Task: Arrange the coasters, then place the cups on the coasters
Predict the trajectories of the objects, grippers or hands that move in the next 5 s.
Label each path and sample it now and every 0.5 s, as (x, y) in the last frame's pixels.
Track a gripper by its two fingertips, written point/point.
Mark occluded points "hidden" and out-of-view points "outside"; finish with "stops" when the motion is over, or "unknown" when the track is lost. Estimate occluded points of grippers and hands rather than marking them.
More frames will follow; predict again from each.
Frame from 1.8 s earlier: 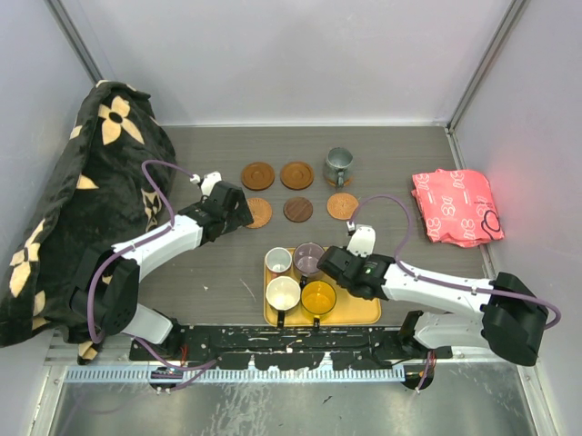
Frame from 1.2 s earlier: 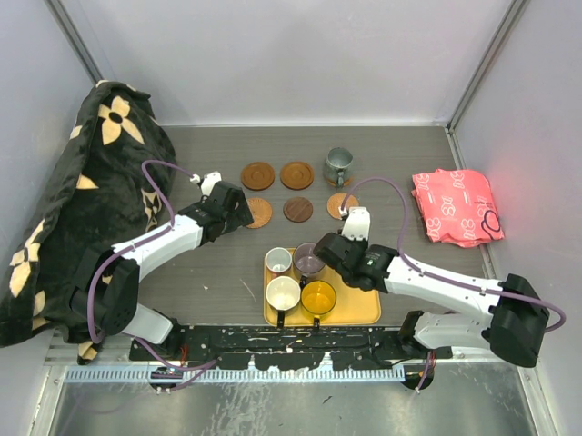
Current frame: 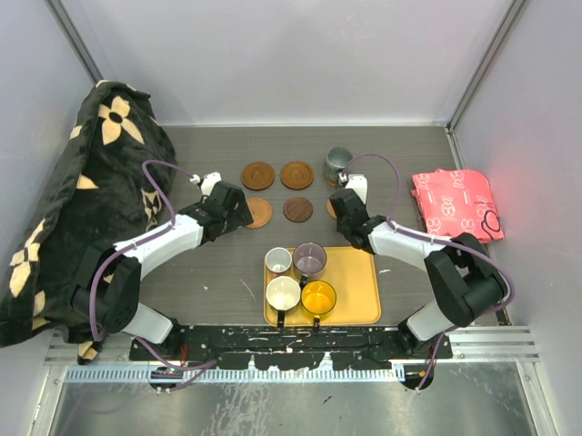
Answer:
robot's right gripper: (346, 220)/(350, 220) (345, 215)/(350, 215) (342, 212)/(347, 212) (343, 213)/(347, 213) (343, 213)/(347, 213) (341, 213)/(349, 213) (342, 210)/(352, 210) (326, 229)/(338, 228) (319, 267)/(330, 266) (320, 278)/(330, 277) (320, 296)/(329, 294)

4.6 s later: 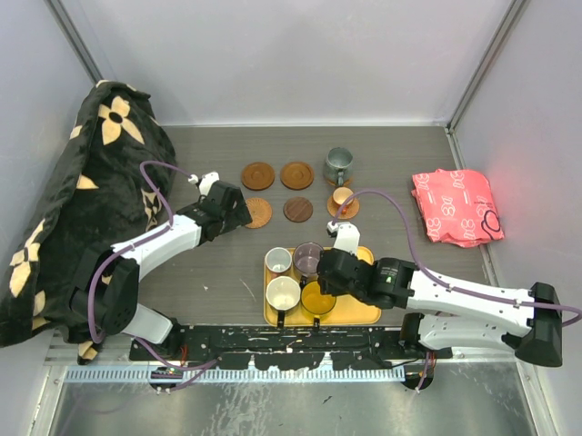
yellow mug: (318, 300) (318, 300) (318, 300) (318, 300) (318, 300) (314, 298) (321, 295) (339, 290) (345, 284) (348, 282) (352, 282)
robot's right gripper: (319, 280)/(330, 279) (319, 298)/(329, 296) (313, 321)/(323, 317) (311, 325)/(322, 321) (312, 323)/(323, 320) (314, 323)/(320, 321) (321, 321)/(327, 320) (339, 316)/(346, 316) (342, 308)/(348, 308) (344, 306)/(350, 306) (345, 305)/(358, 305)

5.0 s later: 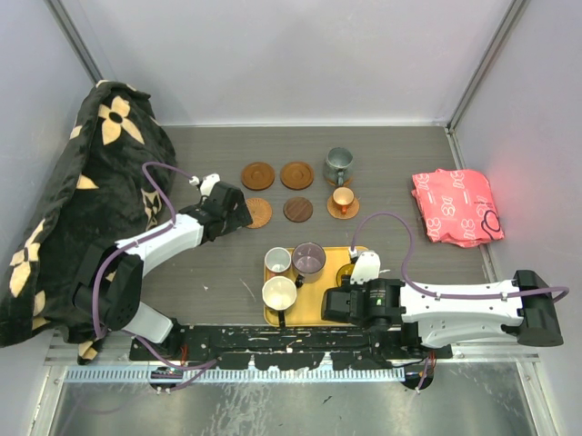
yellow mug: (353, 282) (353, 282) (353, 281) (352, 280) (347, 271) (337, 253) (338, 228) (326, 189) (308, 176) (299, 171) (296, 167)
robot's right gripper: (345, 305)/(358, 305) (344, 303)/(356, 303) (347, 303)/(356, 304) (349, 302)/(355, 303) (341, 296)/(347, 297) (334, 278)/(341, 278) (336, 251)/(342, 251) (323, 213)/(328, 213) (307, 193)/(312, 192) (296, 183)/(301, 182) (295, 178)/(300, 177)

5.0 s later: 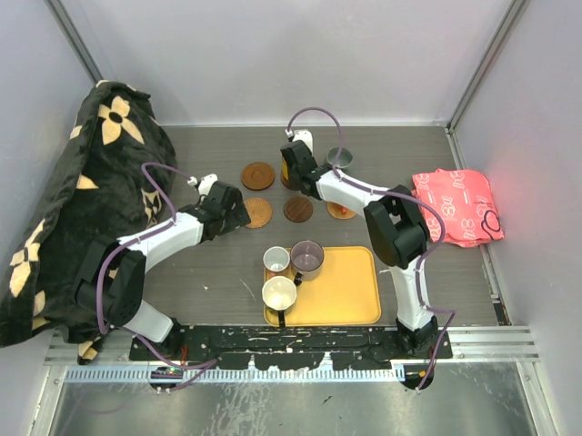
robot's right gripper: (296, 178)/(301, 177) (295, 174)/(300, 173) (295, 176)/(300, 175) (295, 177)/(300, 177) (295, 178)/(300, 177) (295, 178)/(300, 178) (293, 178)/(301, 177) (291, 175)/(304, 174) (294, 176)/(308, 175) (307, 211)/(320, 210) (305, 262)/(316, 259)

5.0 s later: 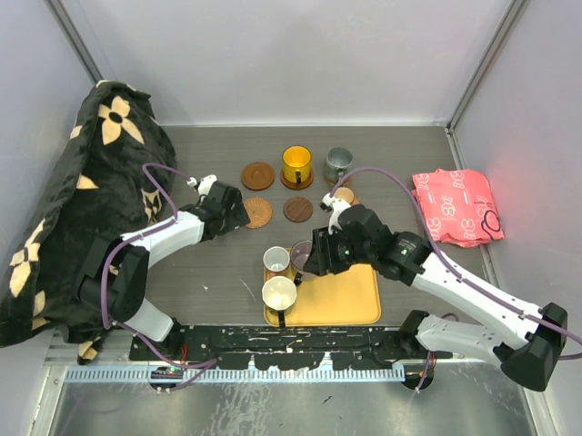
robot's right gripper: (304, 268)/(315, 265) (294, 309)/(305, 304) (284, 327)/(296, 320) (280, 325)/(292, 318) (273, 323)/(286, 317) (284, 313)/(293, 310) (283, 312)/(293, 309) (281, 313)/(293, 309) (280, 318)/(291, 314) (280, 315)/(292, 311) (283, 313)/(295, 308)

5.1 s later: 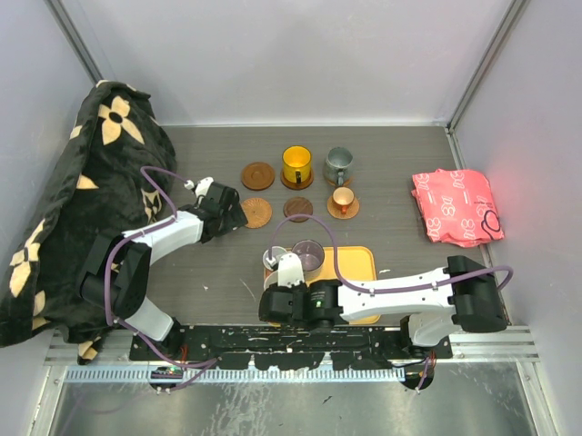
cream mug with black handle: (280, 289) (288, 290) (300, 292) (320, 292) (338, 289) (347, 285) (350, 282) stops
purple mug: (307, 259) (309, 259) (311, 259) (315, 260) (321, 261) stops
robot's right gripper: (283, 311)/(293, 307) (285, 309)/(291, 307) (304, 314)/(311, 312) (324, 316)/(330, 314) (337, 313)/(344, 312) (347, 305)/(353, 306) (344, 303)/(350, 304) (343, 303)/(351, 304) (342, 303)/(356, 304) (342, 302)/(352, 303) (344, 300)/(350, 301)

